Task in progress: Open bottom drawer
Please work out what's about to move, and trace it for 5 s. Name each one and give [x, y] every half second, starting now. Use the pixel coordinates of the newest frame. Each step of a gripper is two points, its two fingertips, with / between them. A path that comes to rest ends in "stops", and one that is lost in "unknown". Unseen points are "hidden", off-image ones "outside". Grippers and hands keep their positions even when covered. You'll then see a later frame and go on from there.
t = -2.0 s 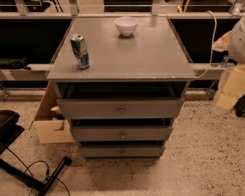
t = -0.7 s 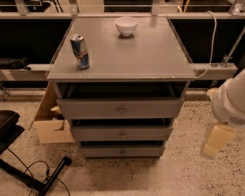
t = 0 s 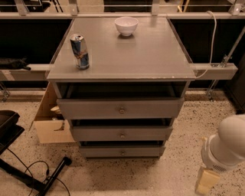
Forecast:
white robot gripper with yellow fingers: [202, 139]/[199, 194] [196, 145]/[193, 194] [190, 152]/[187, 194] [182, 156]/[179, 194] [170, 156]/[167, 194] [165, 156]/[163, 194] [153, 157]/[154, 194] [149, 152]/[149, 187] [144, 148]/[144, 179] [142, 145]/[141, 175] [140, 143]/[139, 171]

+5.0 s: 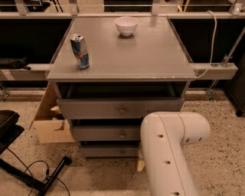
gray drawer with round knob: [122, 147] [122, 147] [122, 148] [122, 149] [122, 151] [122, 152] [122, 154] [122, 155] [122, 157] [122, 158] [122, 159]
white robot gripper with yellow fingers: [140, 143]/[139, 171] [138, 143]/[137, 166] [137, 146]/[137, 158] [137, 149]/[137, 153] [138, 152]/[138, 157] [139, 155]/[139, 159] [140, 157]/[140, 162] [142, 160]/[142, 164] [143, 162]/[142, 167] [144, 164]/[143, 169] [144, 165]/[144, 170]

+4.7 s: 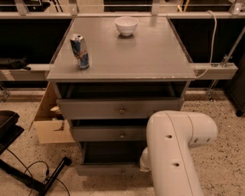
white robot gripper with yellow fingers: [144, 165]/[144, 170] [145, 165]/[144, 171] [145, 166]/[144, 171] [145, 166]/[144, 171] [145, 161]/[143, 178] [145, 157]/[143, 185] [145, 159]/[143, 189] [145, 165]/[144, 188] [145, 171]/[145, 183] [145, 171]/[145, 181] [145, 171]/[145, 179]

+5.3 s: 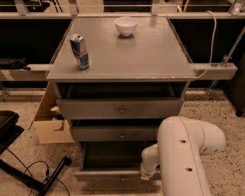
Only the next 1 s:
white robot gripper with yellow fingers: [145, 171]/[145, 179] [145, 170]/[144, 180] [145, 165]/[142, 186]

